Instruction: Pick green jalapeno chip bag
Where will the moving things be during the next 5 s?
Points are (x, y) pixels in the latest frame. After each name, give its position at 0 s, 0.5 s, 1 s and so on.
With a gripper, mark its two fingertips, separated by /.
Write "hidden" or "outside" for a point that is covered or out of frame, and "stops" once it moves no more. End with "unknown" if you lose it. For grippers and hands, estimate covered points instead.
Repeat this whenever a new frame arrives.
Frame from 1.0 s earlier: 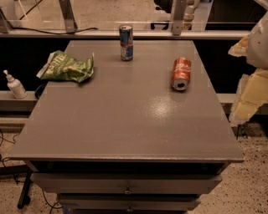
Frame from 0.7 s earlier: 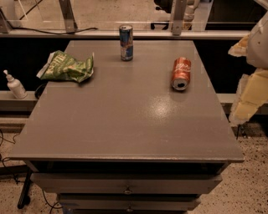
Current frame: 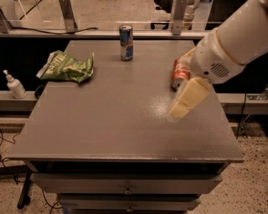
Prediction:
robot gripper: (170, 118)/(180, 61) (131, 112)/(150, 60) (127, 108)/(148, 56) (116, 108)/(138, 57) (89, 117)/(113, 69) (68, 107)/(97, 66) (56, 90)/(90, 57) (55, 85)/(91, 54) (59, 83)/(94, 54) (66, 76)/(87, 59) (74, 69)/(86, 59)

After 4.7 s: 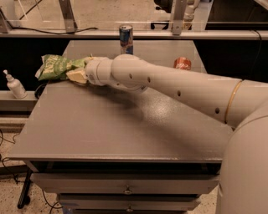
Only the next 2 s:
green jalapeno chip bag: (64, 68) (72, 64) (85, 62) (100, 61) (117, 59)
robot gripper: (68, 74)/(85, 61) (77, 66)/(86, 59) (89, 61)/(95, 56) (105, 57)/(110, 53) (124, 55)/(130, 50)

